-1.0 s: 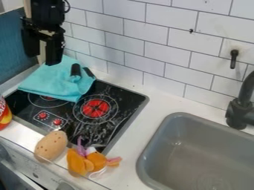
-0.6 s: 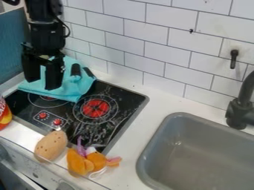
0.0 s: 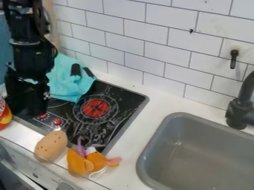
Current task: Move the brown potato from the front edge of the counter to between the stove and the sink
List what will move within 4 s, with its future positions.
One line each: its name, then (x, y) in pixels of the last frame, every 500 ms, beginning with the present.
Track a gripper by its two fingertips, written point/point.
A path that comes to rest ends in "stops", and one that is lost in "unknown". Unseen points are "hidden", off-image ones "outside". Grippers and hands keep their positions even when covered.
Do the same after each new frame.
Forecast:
brown potato: (51, 146) (51, 146) (51, 146) (51, 146) (62, 141) (91, 130) (120, 120) (143, 113) (141, 122)
black robot gripper: (17, 111)/(38, 116) (25, 116)/(43, 128) (33, 127)/(48, 141) (40, 137)/(55, 152) (52, 138)/(68, 153) (82, 129)/(98, 141) (111, 120)/(129, 130) (135, 114)/(152, 122) (133, 123)/(150, 131)

